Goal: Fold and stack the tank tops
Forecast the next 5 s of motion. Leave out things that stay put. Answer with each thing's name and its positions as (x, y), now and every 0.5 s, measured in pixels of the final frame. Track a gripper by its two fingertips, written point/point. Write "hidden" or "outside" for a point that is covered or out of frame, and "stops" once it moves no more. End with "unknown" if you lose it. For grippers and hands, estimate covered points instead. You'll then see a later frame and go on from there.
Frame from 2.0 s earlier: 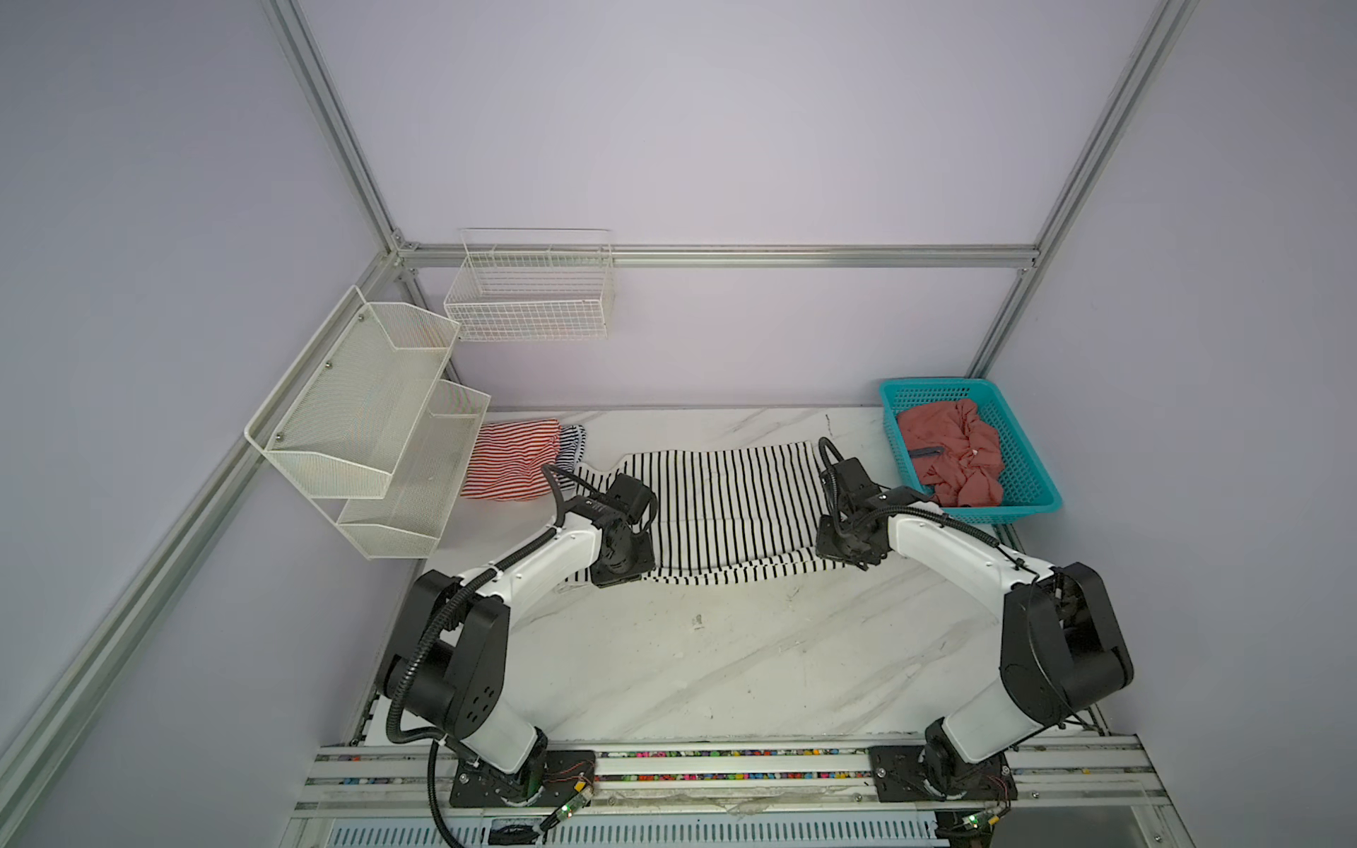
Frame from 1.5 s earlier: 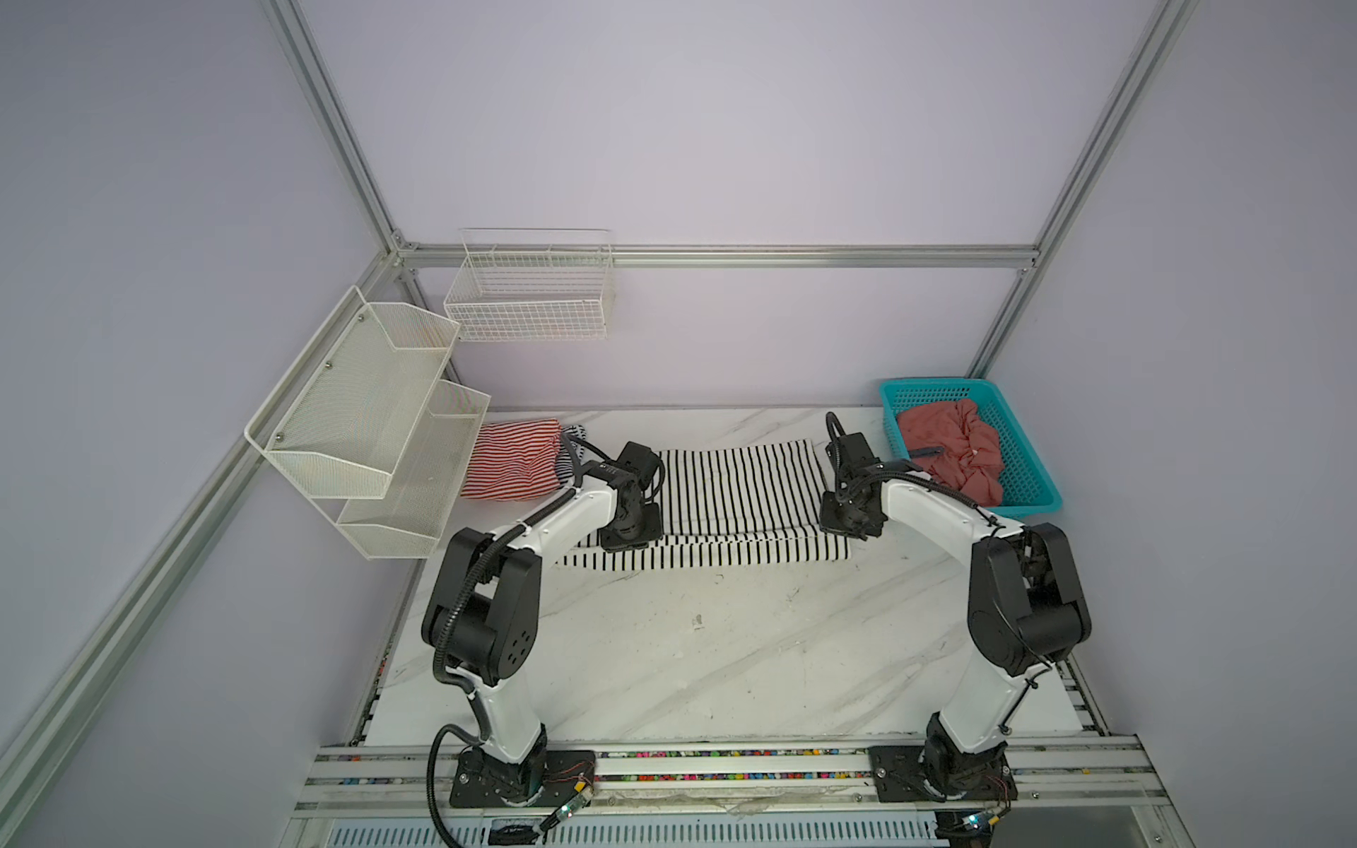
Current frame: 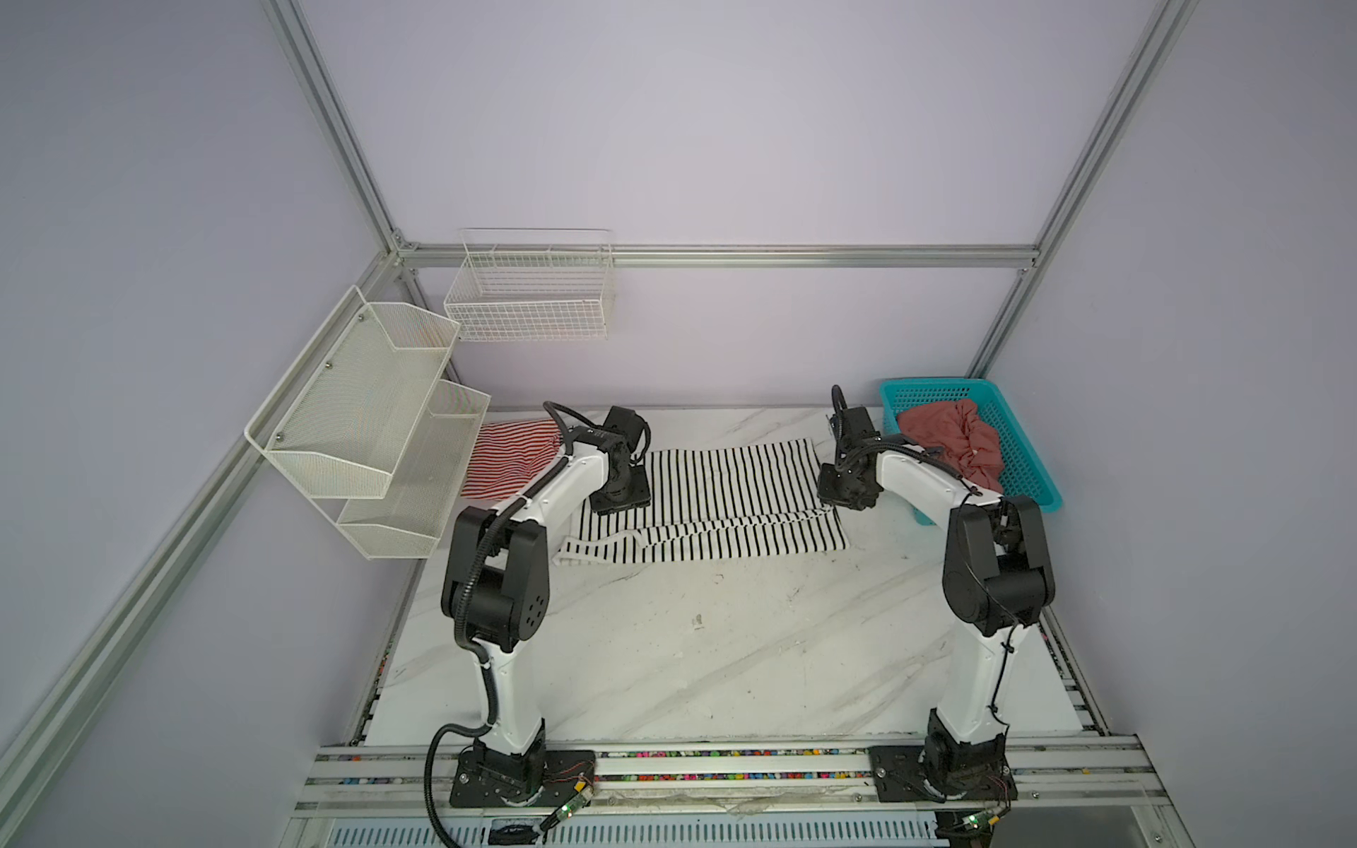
black and white striped tank top: (710, 505) (710, 505) (710, 505) (710, 504) (710, 503) (710, 502) (709, 502) (709, 506) (712, 526) (716, 545) (717, 549)
robot's left gripper: (617, 509)/(642, 503) (659, 536)/(667, 535) (659, 555)/(669, 553) (662, 547)/(673, 546) (659, 543)/(670, 541) (650, 511)/(662, 508) (640, 520)/(653, 517) (635, 551)/(648, 548) (630, 579)/(642, 576) (628, 601)/(642, 597) (644, 480)/(662, 477)
robot's right gripper: (823, 497)/(841, 500) (803, 526)/(804, 526) (791, 525)/(792, 526) (783, 511)/(784, 512) (778, 495)/(779, 495) (781, 488)/(783, 489) (792, 501)/(799, 503) (804, 536)/(811, 537) (811, 572)/(819, 575) (819, 591)/(831, 595) (816, 474)/(832, 478)

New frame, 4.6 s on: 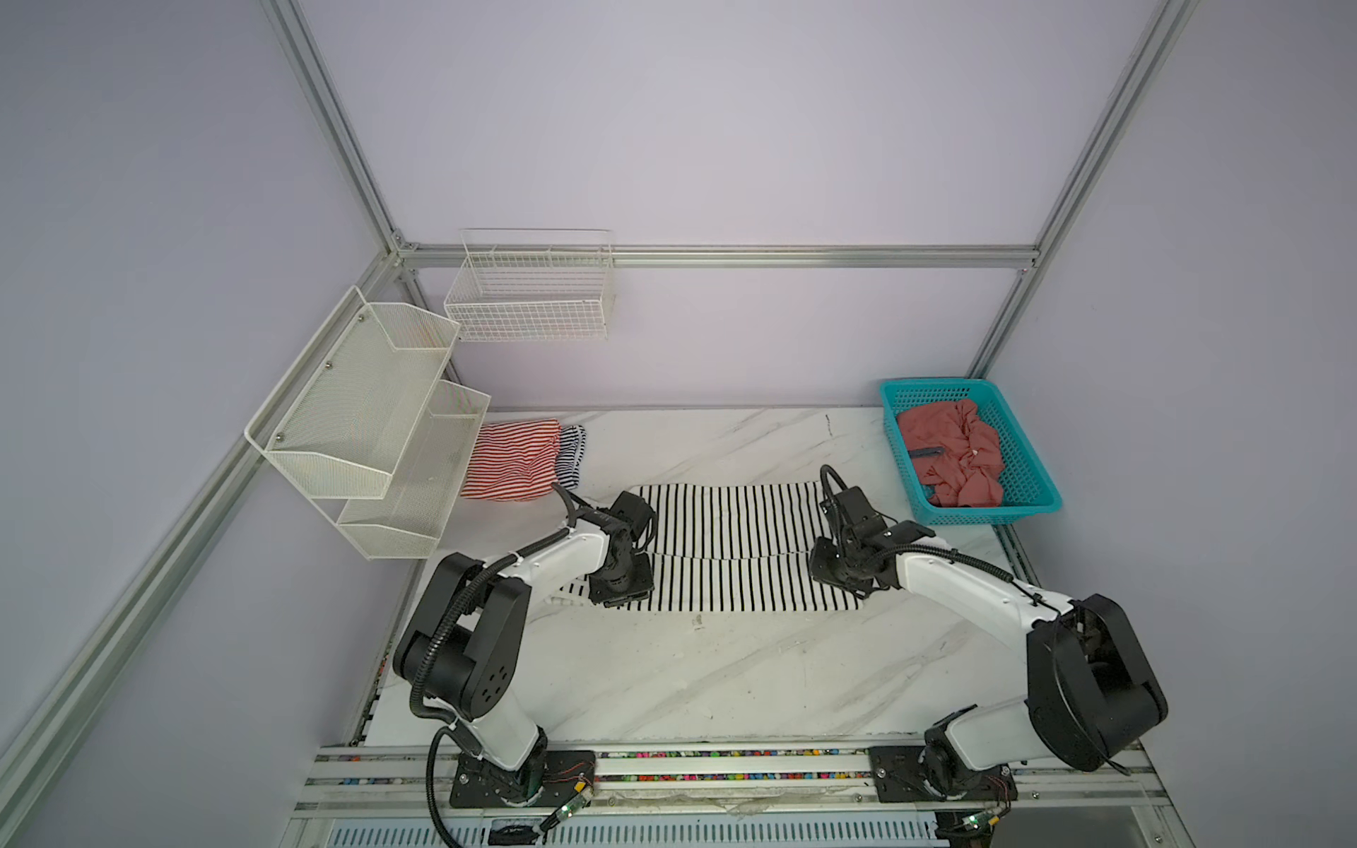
robot's left gripper: (625, 601)/(641, 597) (641, 468)/(658, 465) (630, 481)/(646, 479) (634, 480)/(649, 478) (636, 486)/(651, 483) (642, 487)/(648, 486) (645, 485)/(645, 485) (641, 479)/(642, 479) (640, 507)/(640, 507) (627, 528)/(640, 526) (645, 520)/(658, 517)
robot's right gripper: (814, 572)/(827, 576) (820, 465)/(837, 470) (814, 473)/(831, 478) (816, 477)/(834, 483) (818, 479)/(831, 482) (822, 481)/(823, 481) (826, 473)/(827, 473) (834, 488)/(834, 488) (843, 505)/(844, 505) (847, 531)/(847, 532) (846, 531)/(846, 531)

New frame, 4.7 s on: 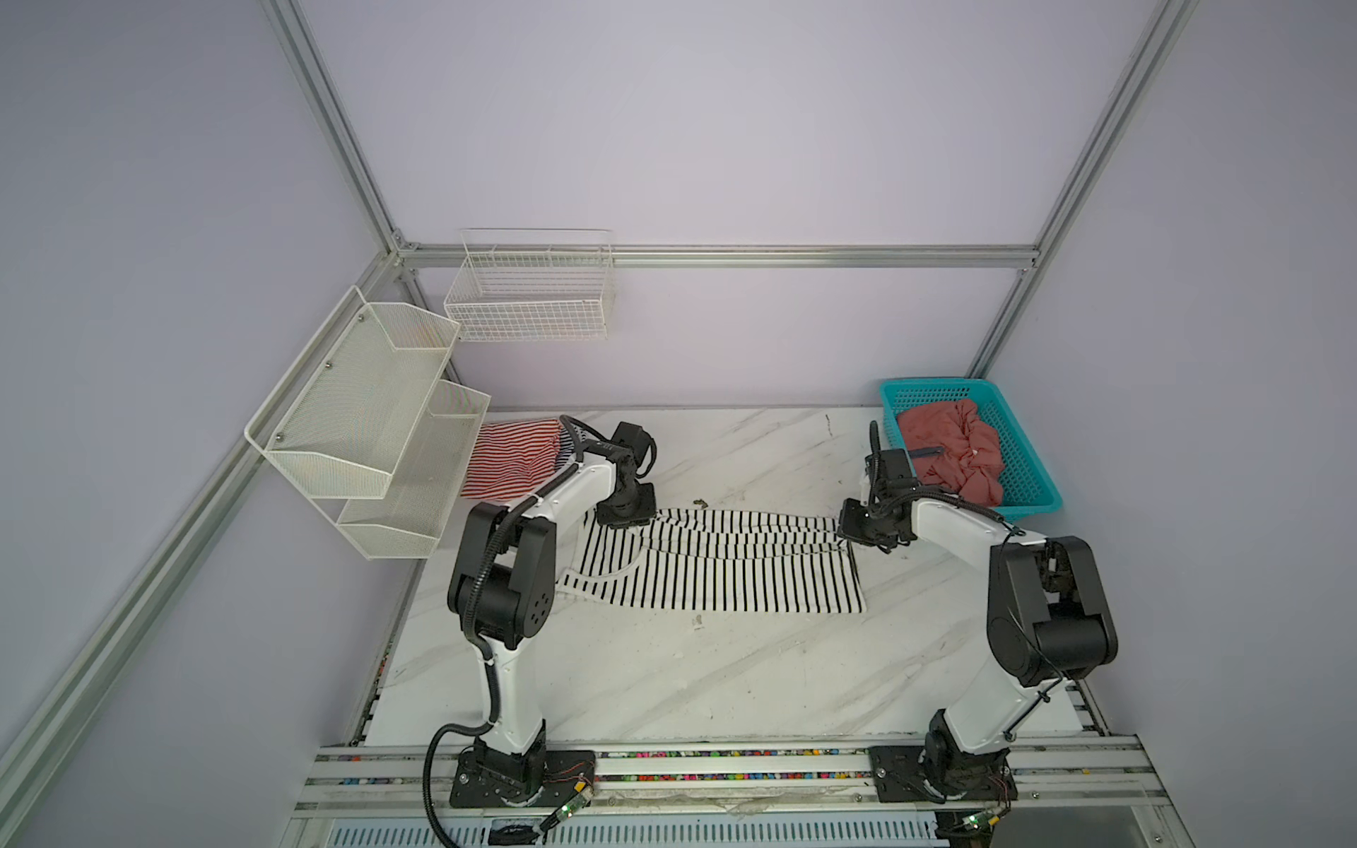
robot's left gripper: (631, 524)/(644, 522) (649, 520)/(661, 518) (658, 522)/(659, 522) (652, 514)/(652, 514) (635, 554)/(640, 553) (622, 535)/(637, 532) (600, 494)/(615, 491) (585, 507)/(599, 505) (572, 537)/(586, 535) (567, 536)/(579, 533) (630, 516)/(643, 516)
robot's right gripper: (846, 530)/(847, 531) (845, 530)/(846, 531) (845, 531)/(845, 531) (845, 534)/(846, 534) (847, 542)/(849, 543) (850, 529)/(864, 533) (815, 531)/(821, 532) (805, 542)/(811, 544) (804, 542)/(810, 544) (808, 545)/(816, 547) (808, 529)/(816, 530)

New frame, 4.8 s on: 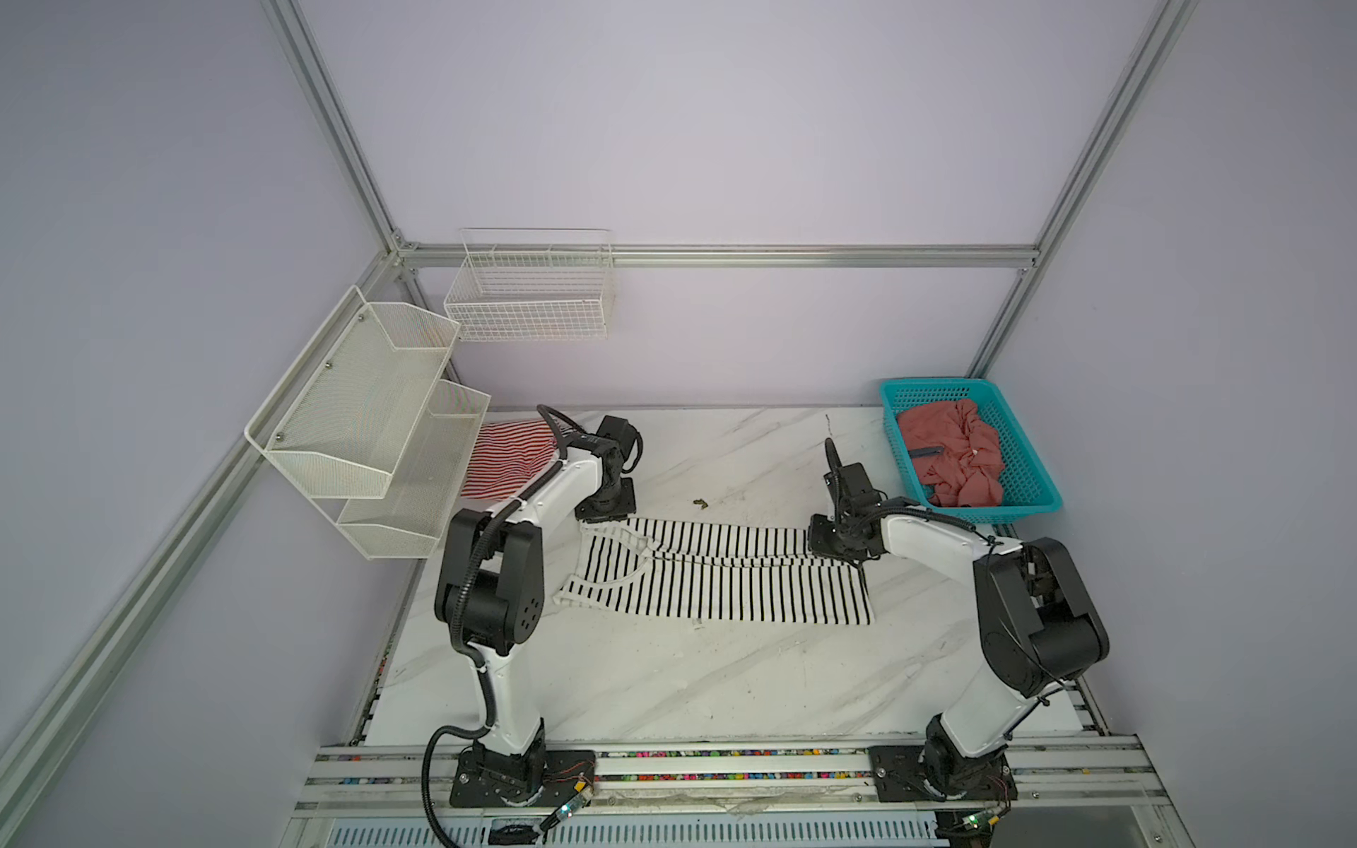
robot's left gripper: (601, 518)/(614, 517) (645, 535)/(658, 535) (648, 542)/(660, 542) (674, 503)/(685, 503) (711, 480)/(721, 480) (748, 477)/(758, 476) (744, 460)/(756, 458) (679, 511)/(699, 510) (661, 645)/(695, 648) (666, 681)/(697, 682) (675, 692)/(702, 691)
robot's right gripper: (811, 545)/(823, 547) (807, 546)/(809, 546) (812, 552)/(819, 552) (816, 585)/(823, 585) (788, 644)/(796, 645) (746, 671)/(755, 672) (737, 652)/(751, 654) (761, 658)/(782, 661) (772, 682)/(798, 686) stops

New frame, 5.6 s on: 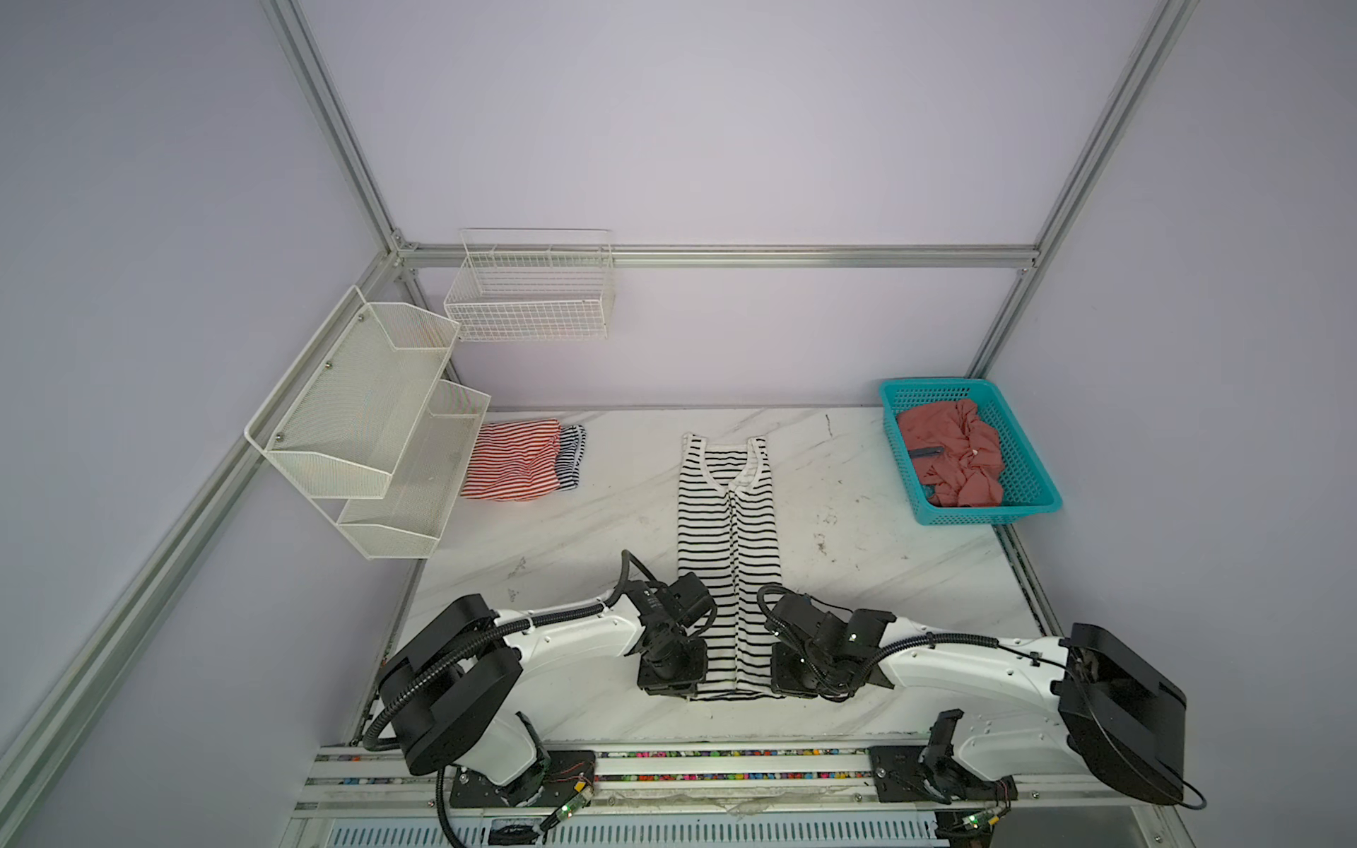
black and white striped tank top: (729, 570) (729, 565) (730, 540) (732, 520) (731, 514) (729, 507) stops
robot's left gripper: (690, 696)/(696, 696) (689, 688)/(689, 688) (692, 623)/(692, 623) (697, 555)/(697, 555) (692, 525)/(693, 525) (691, 517)/(692, 517) (686, 508)/(696, 504) (689, 491)/(702, 485) (666, 481)/(687, 472) (664, 547)/(690, 540) (669, 568)/(694, 561)
robot's right gripper: (778, 685)/(779, 685) (772, 665)/(773, 666) (783, 601)/(784, 601) (785, 537)/(786, 537) (775, 511)/(776, 511) (769, 510)/(769, 510) (766, 499)/(769, 500) (768, 478)/(780, 484) (783, 494)/(798, 501) (772, 540)/(794, 546) (767, 557)/(786, 562)

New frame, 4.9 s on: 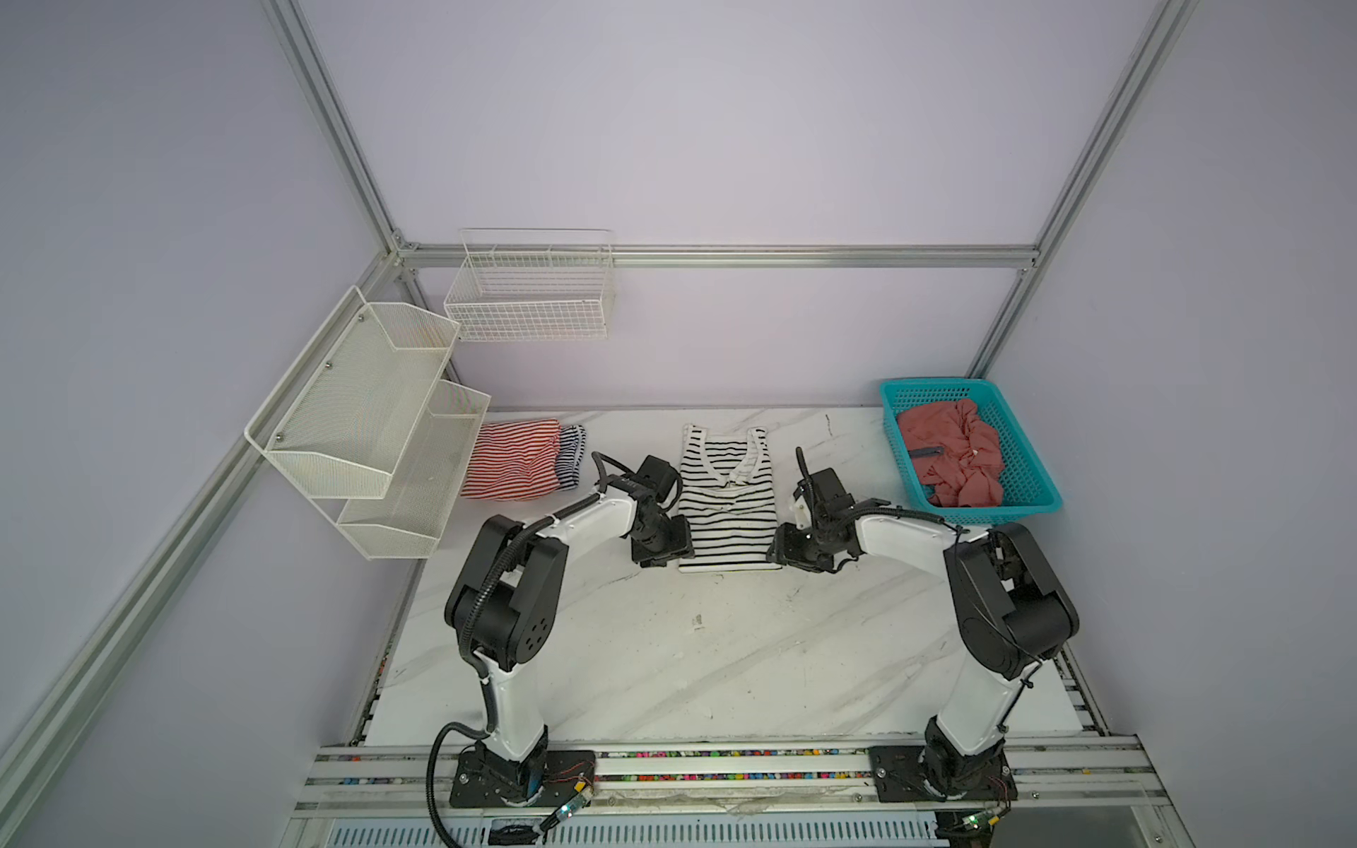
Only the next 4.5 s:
black and white striped tank top: (727, 500) (727, 500) (732, 518) (738, 548) (743, 550) (745, 534) (746, 523) (746, 516) stops
robot's left gripper: (669, 562)/(694, 556) (677, 569)/(698, 562) (690, 578)/(691, 578) (692, 617)/(692, 617) (696, 597)/(696, 597) (711, 546)/(711, 546) (709, 515)/(710, 515) (707, 482)/(707, 482) (698, 459)/(711, 454) (694, 433)/(709, 426)
robot's right gripper: (767, 557)/(787, 562) (768, 559)/(780, 562) (775, 575)/(776, 575) (782, 608)/(783, 608) (785, 592)/(786, 592) (787, 552)/(788, 552) (803, 522)/(803, 522) (791, 490)/(792, 491) (774, 476)/(785, 484) (780, 452)/(793, 461)

